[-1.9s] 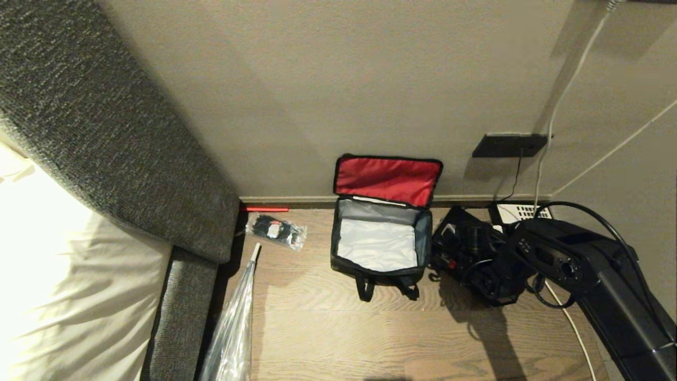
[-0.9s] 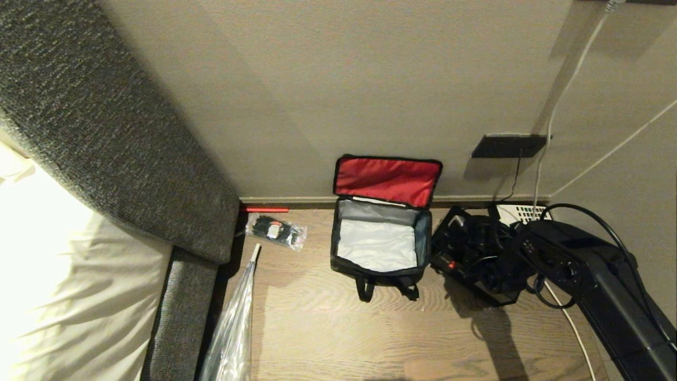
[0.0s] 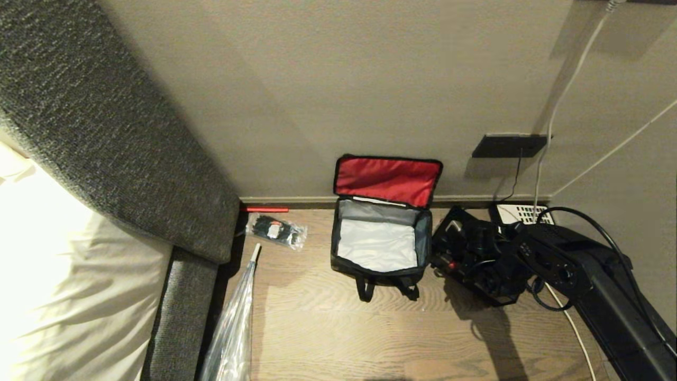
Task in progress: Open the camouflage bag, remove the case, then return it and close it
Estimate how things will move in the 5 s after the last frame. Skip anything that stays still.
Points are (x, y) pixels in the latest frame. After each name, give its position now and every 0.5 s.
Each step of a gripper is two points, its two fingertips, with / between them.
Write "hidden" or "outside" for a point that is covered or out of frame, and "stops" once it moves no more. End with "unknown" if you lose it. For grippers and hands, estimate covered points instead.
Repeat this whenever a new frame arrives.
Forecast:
camouflage bag with red-lined lid: (384, 222) (384, 222) (381, 222) (378, 221) (375, 220) (371, 218) (367, 217) stops
black case with handle: (477, 255) (477, 255) (476, 248) (474, 241) (472, 233) (467, 217) (462, 202) (458, 191) (456, 188) (447, 186) (425, 189)
robot's right gripper: (485, 249)/(497, 233) (489, 242)/(491, 239) (485, 235)/(486, 233) (489, 225)/(491, 223) (500, 208)/(501, 206) (512, 182)/(514, 179) (497, 163)/(499, 159) (485, 150)/(488, 146) (482, 147)/(484, 143) (471, 149)/(473, 145) (454, 151)/(456, 146)

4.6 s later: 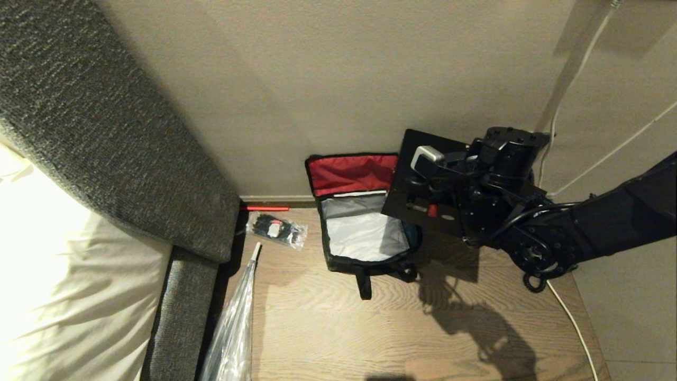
black case with handle: (444, 186) (420, 190) (399, 199) (385, 213) (380, 219) (375, 215) (379, 222) (378, 224) (378, 224) (381, 221) (380, 219)
robot's right gripper: (469, 148)/(471, 144) (448, 153)/(450, 149) (417, 168)/(419, 164) (397, 184)/(398, 180) (385, 192)/(385, 188) (373, 188)/(374, 184) (373, 191)/(373, 187) (375, 194)/(375, 190) (375, 193)/(376, 190) (377, 188)/(377, 185) (375, 187)/(375, 184)

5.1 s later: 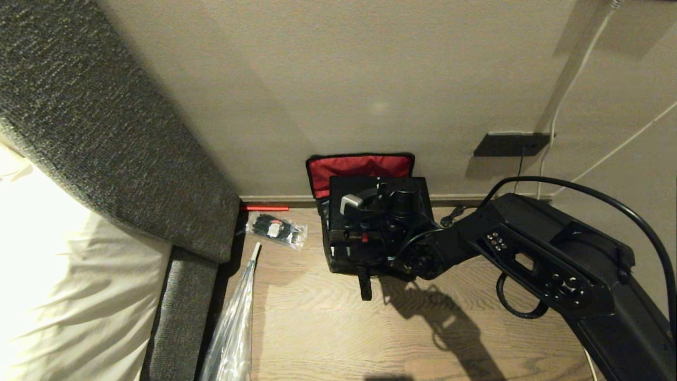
black case with handle: (380, 218) (378, 219) (376, 220) (373, 223) (369, 226) (366, 229) (366, 235) (367, 239) (367, 243) stops
robot's right gripper: (374, 185)/(375, 182) (372, 180)/(372, 177) (370, 187)/(370, 184) (368, 192)/(369, 189) (365, 193)/(366, 190) (363, 200)/(363, 196) (362, 206)/(362, 203) (363, 214)/(363, 212) (360, 215)/(360, 212) (361, 225)/(361, 223) (361, 231)/(362, 219)

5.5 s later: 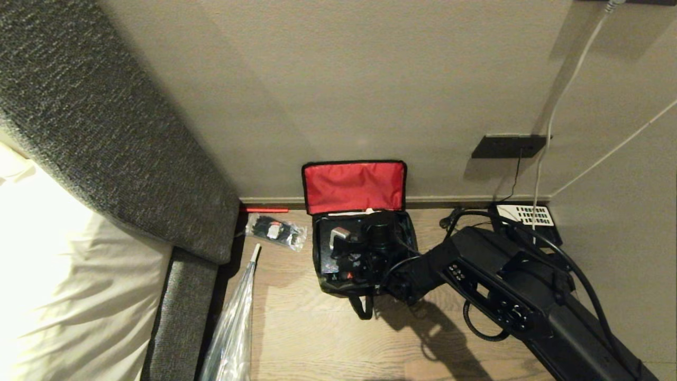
camouflage bag with red-lined lid: (361, 230) (361, 230) (361, 230) (361, 230) (361, 230) (361, 230) (361, 230) (361, 230) (361, 230) (349, 243) (333, 261)
black case with handle: (364, 250) (364, 250) (364, 250) (364, 250) (364, 250) (364, 250) (364, 250) (364, 250) (364, 250) (352, 263) (335, 280)
robot's right gripper: (364, 234)/(366, 215) (385, 219)/(385, 218) (478, 195)/(479, 194) outside outside outside outside outside outside stops

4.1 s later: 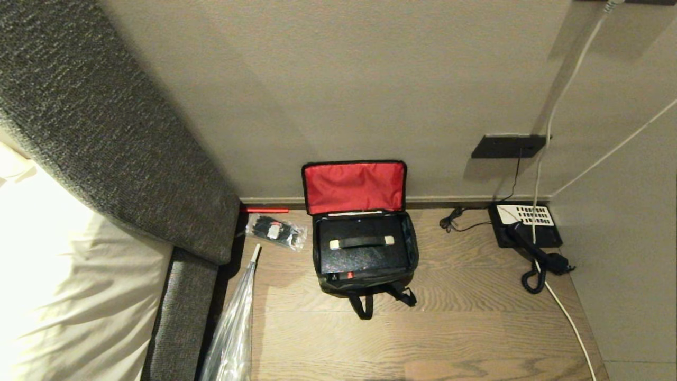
camouflage bag with red-lined lid: (361, 230) (345, 248) (331, 263) (334, 263) (355, 263) (362, 266) (362, 271) stops
black case with handle: (364, 250) (347, 267) (333, 283) (336, 283) (357, 282) (364, 286) (365, 291) stops
robot's right gripper: outside outside outside outside outside outside outside outside outside outside (617, 273)/(618, 273)

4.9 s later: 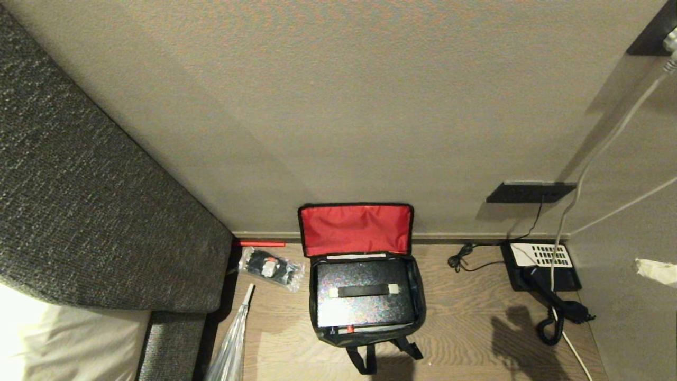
camouflage bag with red-lined lid: (363, 276) (363, 266) (364, 256) stops
black case with handle: (365, 296) (365, 288) (366, 279) stops
robot's right gripper: (627, 267)/(628, 267) (570, 285)/(571, 285) (528, 264)/(529, 264) (492, 245)/(493, 245) (441, 218)/(441, 218) (428, 227)/(437, 230) (415, 202)/(431, 211) (405, 202)/(422, 211) (402, 205)/(423, 208) (399, 207)/(419, 208) (393, 209)/(412, 211)

